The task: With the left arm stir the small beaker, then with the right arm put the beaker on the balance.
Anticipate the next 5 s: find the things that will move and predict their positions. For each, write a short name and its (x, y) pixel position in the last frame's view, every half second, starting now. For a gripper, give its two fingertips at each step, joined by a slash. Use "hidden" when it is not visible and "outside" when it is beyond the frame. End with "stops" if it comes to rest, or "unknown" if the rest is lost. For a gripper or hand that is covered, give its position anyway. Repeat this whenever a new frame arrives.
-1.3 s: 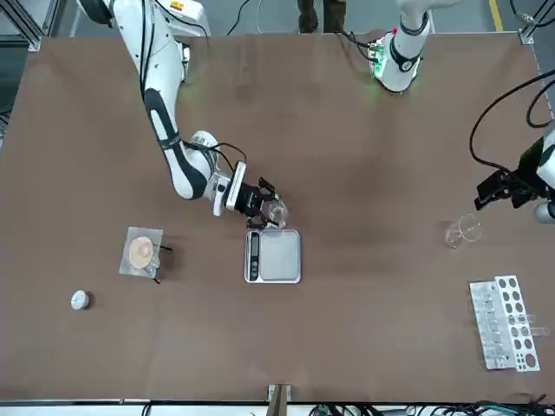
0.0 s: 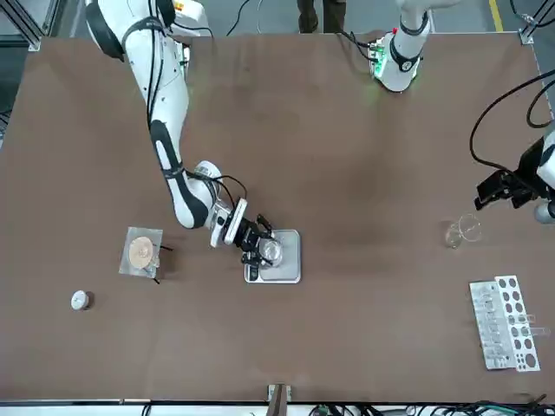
left gripper: (277, 240)/(270, 263) (279, 240)/(268, 267) (279, 239)/(267, 270) (276, 239)/(264, 272) (272, 238)/(259, 271) (264, 236)/(250, 270) (245, 242)/(228, 278) (232, 248)/(210, 280) (216, 258)/(191, 283) (195, 257)/(168, 273) (166, 240)/(136, 249)

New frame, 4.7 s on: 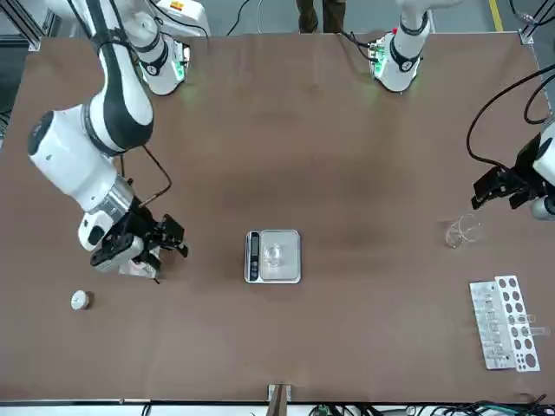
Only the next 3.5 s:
left gripper: (186, 256)/(158, 268) (154, 230)/(121, 237) (121, 223)/(87, 225) (103, 201)/(68, 203) (85, 180)/(48, 180) (80, 167)/(42, 167) (82, 160)/(44, 160) (84, 156)/(45, 156)

